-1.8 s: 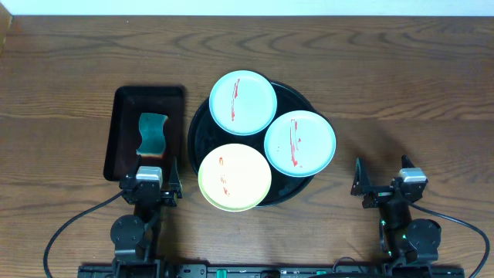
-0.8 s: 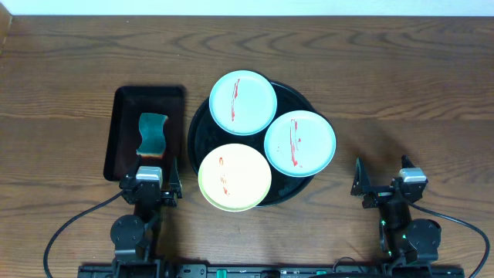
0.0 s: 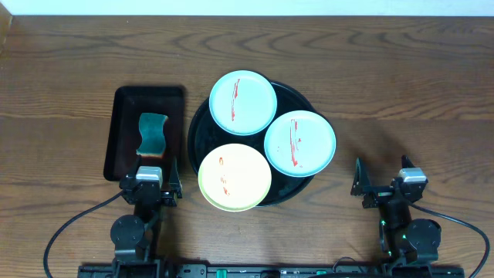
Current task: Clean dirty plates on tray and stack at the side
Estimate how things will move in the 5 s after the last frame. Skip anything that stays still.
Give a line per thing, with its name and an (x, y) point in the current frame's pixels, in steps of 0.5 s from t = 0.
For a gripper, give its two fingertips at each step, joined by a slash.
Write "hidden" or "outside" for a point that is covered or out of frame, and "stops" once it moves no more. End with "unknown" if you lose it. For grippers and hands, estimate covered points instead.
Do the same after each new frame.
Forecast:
robot's left gripper: (142, 156)/(174, 159) (142, 156)/(174, 159) (142, 156)/(174, 159) (142, 156)/(174, 159) (143, 157)/(175, 159) (144, 141)/(176, 142) (145, 123)/(176, 122) (141, 121)/(171, 122) (139, 132)/(163, 132) (154, 139)/(155, 139) (145, 124)/(147, 124)
robot's right gripper: (360, 159)/(401, 158) (360, 159)/(401, 158) (360, 159)/(401, 158) (360, 159)/(401, 158) (361, 159)/(401, 158) (361, 153)/(400, 154) (350, 126)/(389, 128) (331, 133)/(358, 133) (331, 133)/(359, 133) (334, 135)/(360, 134) (330, 140)/(354, 141)

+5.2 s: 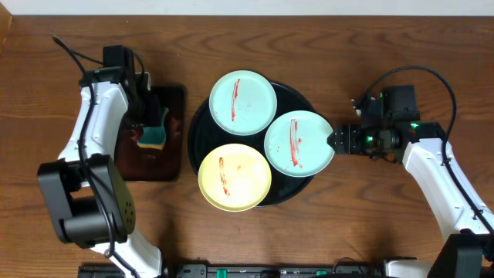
green and orange sponge: (154, 128) (151, 125) (149, 121) (148, 118) (151, 116) (154, 113) (195, 112) (241, 119) (267, 132) (283, 144) (302, 141)
robot's left gripper: (138, 121)/(155, 120) (142, 126)/(162, 125) (152, 131)/(154, 131) (138, 113)/(140, 113) (145, 113)/(147, 113) (149, 113)/(151, 113) (193, 112)/(195, 112) (244, 114)/(246, 114) (273, 133)/(275, 133) (284, 147)/(285, 147) (305, 143)/(306, 143)
robot's right gripper: (329, 140)/(353, 142) (329, 140)/(354, 142) (329, 140)/(353, 142) (325, 139)/(347, 142) (322, 146)/(338, 148) (324, 143)/(334, 144) (328, 143)/(328, 143) stops

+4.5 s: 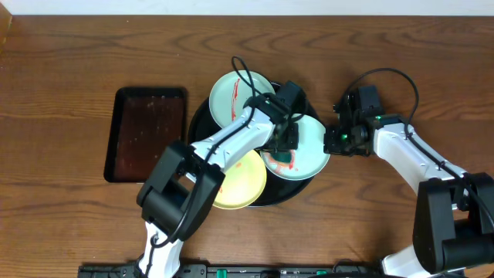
green and orange sponge: (283, 144) (302, 141) (284, 134) (289, 141) (291, 131) (296, 124) (286, 137) (280, 150) (287, 142) (285, 148) (285, 141)
robot's left gripper: (284, 147)/(285, 147) (305, 143)/(306, 143) (279, 133)/(281, 133) (287, 144)/(288, 144) (290, 127)/(291, 128) (295, 110)/(297, 111) (280, 133)/(282, 134) (277, 150)/(279, 151) (287, 141)/(289, 141) (279, 147)/(281, 147) (302, 151)/(303, 152)

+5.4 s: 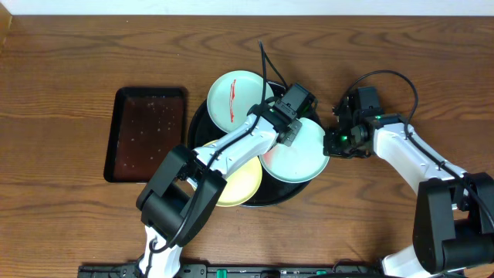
green and orange sponge: (286, 131) (264, 122) (241, 112) (236, 110) (236, 110) (236, 110) (236, 110) (236, 110) (248, 116) (269, 130) (279, 141)
light blue plate: (294, 150) (296, 147) (298, 143) (304, 124) (312, 103) (313, 99) (311, 98) (305, 115) (297, 145) (290, 157) (289, 156)
robot's left gripper: (279, 123)/(280, 124) (276, 117)/(277, 118) (232, 106)/(234, 106) (234, 106)/(236, 107) (234, 106)/(236, 107) (234, 106)/(236, 107) (234, 107)/(236, 107) (234, 107)/(236, 107) (237, 109)/(239, 109) (270, 131)/(272, 132) (280, 136)/(281, 137)
robot's right gripper: (327, 149)/(327, 149) (327, 149)/(327, 149) (331, 133)/(331, 133) (336, 117)/(336, 117) (354, 99)/(354, 99) (344, 103)/(344, 103) (336, 104)/(336, 104) (339, 109)/(339, 109) (326, 131)/(326, 131) (318, 142)/(318, 142) (322, 146)/(322, 146)

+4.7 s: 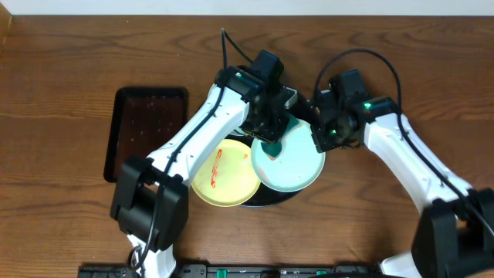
green and orange sponge: (279, 137) (279, 144) (277, 147) (277, 151) (280, 141) (281, 125) (259, 93) (257, 95) stops
light blue plate: (288, 155) (290, 157) (293, 157) (295, 156) (296, 151) (296, 148) (295, 154) (294, 152) (293, 152) (306, 131) (315, 115)
robot's left gripper: (277, 138)/(279, 138) (277, 144)/(279, 144) (274, 149)/(276, 150) (273, 155)/(275, 156) (284, 142)/(285, 142) (283, 130)/(285, 130) (257, 96)/(259, 97) stops
robot's right gripper: (318, 139)/(318, 139) (322, 146)/(322, 146) (325, 146)/(325, 146) (326, 146)/(326, 146) (331, 144)/(331, 144) (331, 144)/(331, 144) (326, 142)/(326, 142) (321, 147)/(329, 148) (325, 153)/(325, 153) (343, 124)/(343, 124) (341, 113)/(341, 113)

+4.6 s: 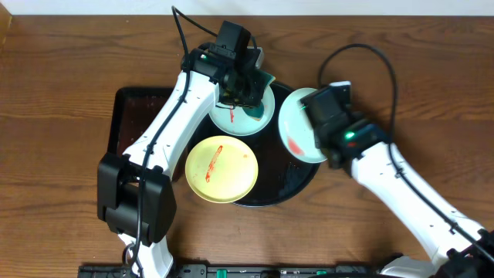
green and orange sponge: (257, 96) (257, 97) (256, 98) (228, 96) (206, 95) stops
light blue plate: (309, 125) (317, 113) (322, 105) (316, 119) (331, 132) (362, 137) (362, 142) stops
robot's left gripper: (257, 97)/(258, 98) (256, 99)/(257, 100) (256, 99)/(257, 100) (239, 104)/(241, 104) (201, 97)/(203, 97) stops
robot's right gripper: (343, 121)/(343, 121) (342, 111)/(342, 111) (347, 108)/(347, 108) (342, 122)/(342, 122) (378, 132)/(378, 132) (396, 148)/(396, 148) (381, 122)/(398, 131) (298, 132)/(308, 134) (259, 163)/(270, 164) (253, 169)/(262, 170) (250, 180)/(250, 180)

